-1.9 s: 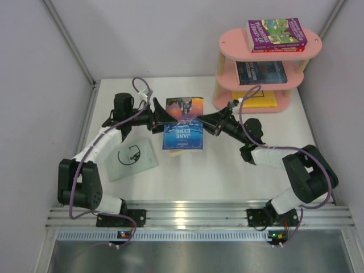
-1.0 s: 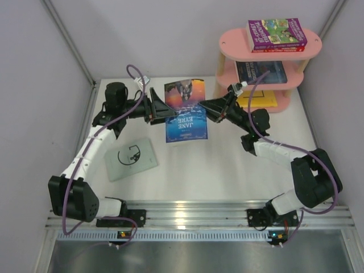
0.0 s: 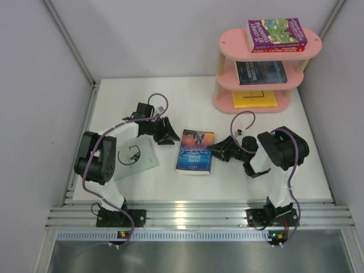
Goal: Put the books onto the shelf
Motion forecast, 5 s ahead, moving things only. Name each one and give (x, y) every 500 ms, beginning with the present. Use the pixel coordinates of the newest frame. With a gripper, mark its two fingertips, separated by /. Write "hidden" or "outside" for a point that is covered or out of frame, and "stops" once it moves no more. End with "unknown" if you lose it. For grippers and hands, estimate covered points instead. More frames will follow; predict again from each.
blue Jane Eyre book: (195, 151) (196, 154) (195, 155) (198, 151) (218, 131) (235, 101) (251, 85) (262, 74) (262, 73) stops
robot's left gripper: (174, 143)/(180, 139) (181, 148)/(183, 147) (182, 148)/(183, 147) (180, 149)/(187, 145) (177, 121)/(189, 117) (174, 129)/(187, 125) (171, 131)/(184, 128) (170, 130)/(184, 126) (173, 131)/(186, 126) (174, 131)/(187, 127) (175, 133)/(187, 129)
robot's right gripper: (207, 147)/(208, 149) (206, 146)/(208, 151) (202, 150)/(205, 155) (205, 151)/(206, 153) (225, 132)/(225, 134) (246, 99)/(246, 102) (261, 83)/(260, 86) (274, 75)/(272, 78) (280, 75)/(278, 78) (268, 77)/(267, 80) (267, 74)/(266, 78)

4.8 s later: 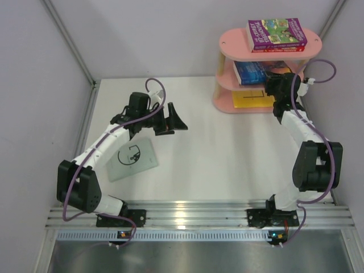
robot's right gripper: (266, 73)/(266, 77) (266, 73)/(266, 77) (266, 66)/(267, 75) (264, 76)/(266, 87) (264, 77)/(266, 86) (265, 80)/(266, 85) (265, 79)/(266, 83) stops

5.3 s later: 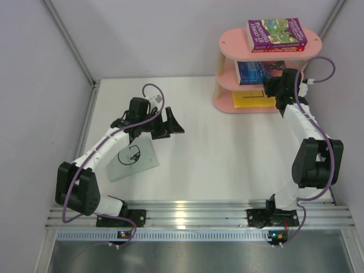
pale green book: (131, 159) (131, 159) (131, 159) (131, 159) (131, 159) (134, 158) (137, 156) (172, 149) (188, 147) (190, 148) (192, 147)
robot's left gripper: (170, 135)/(184, 131) (170, 135)/(184, 131) (170, 135)/(184, 130) (169, 131)/(182, 126) (124, 131)/(135, 116) (98, 158)/(107, 141) (106, 165)/(116, 151) (154, 162)/(165, 154) (166, 141)/(178, 137) (175, 147)/(178, 146) (178, 149)/(179, 148)
robot's right gripper: (265, 78)/(265, 82) (266, 74)/(265, 83) (266, 74)/(266, 81) (262, 76)/(262, 83) (223, 99)/(228, 104) (161, 141)/(168, 142) (149, 152)/(155, 152) (195, 135)/(197, 135) (212, 128)/(222, 132) (200, 147)/(209, 152) (201, 143)/(207, 147)

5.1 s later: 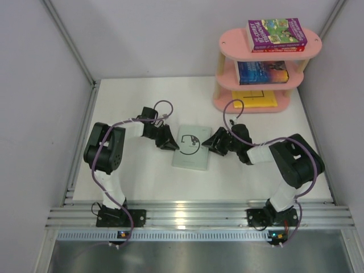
pale green book: (192, 147) (199, 144) (227, 135) (253, 116) (259, 104) (262, 95) (252, 94) (252, 97) (252, 97) (255, 97) (255, 96)
robot's left gripper: (178, 149)/(180, 148) (180, 150)/(182, 149) (174, 130)/(188, 124) (171, 129)/(185, 124) (171, 132)/(184, 127) stops
robot's right gripper: (202, 144)/(207, 148) (202, 146)/(202, 147) (235, 136)/(235, 137) (258, 119)/(258, 121) (265, 110)/(265, 112) (264, 99)/(263, 101) (253, 96)/(253, 103) (251, 104)/(251, 111) stops

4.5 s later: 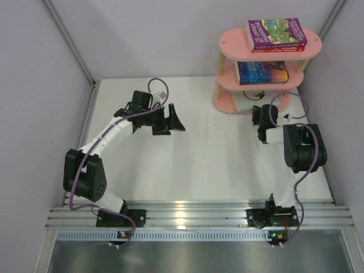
robot's right gripper: (255, 107)/(254, 110) (253, 106)/(252, 108) (252, 104)/(251, 106) (256, 100)/(255, 107) (270, 105)/(270, 109) (271, 110)/(271, 110) (271, 110)/(271, 110) (270, 109)/(270, 109) (272, 106)/(272, 106) (273, 105)/(273, 105) (271, 110)/(271, 110)

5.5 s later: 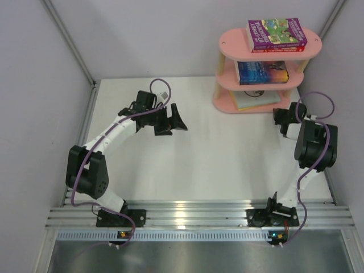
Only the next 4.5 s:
robot's left gripper: (173, 133)/(187, 129) (173, 133)/(187, 129) (173, 132)/(187, 128) (171, 125)/(185, 121) (167, 123)/(181, 119) stops
robot's right gripper: (275, 110)/(275, 110) (274, 103)/(274, 104) (271, 105)/(271, 105) (256, 110)/(256, 111) (251, 108)/(251, 108) (244, 110)/(244, 111) (241, 113)/(241, 113) (240, 113)/(240, 113) (240, 114)/(240, 114) (241, 110)/(241, 110)

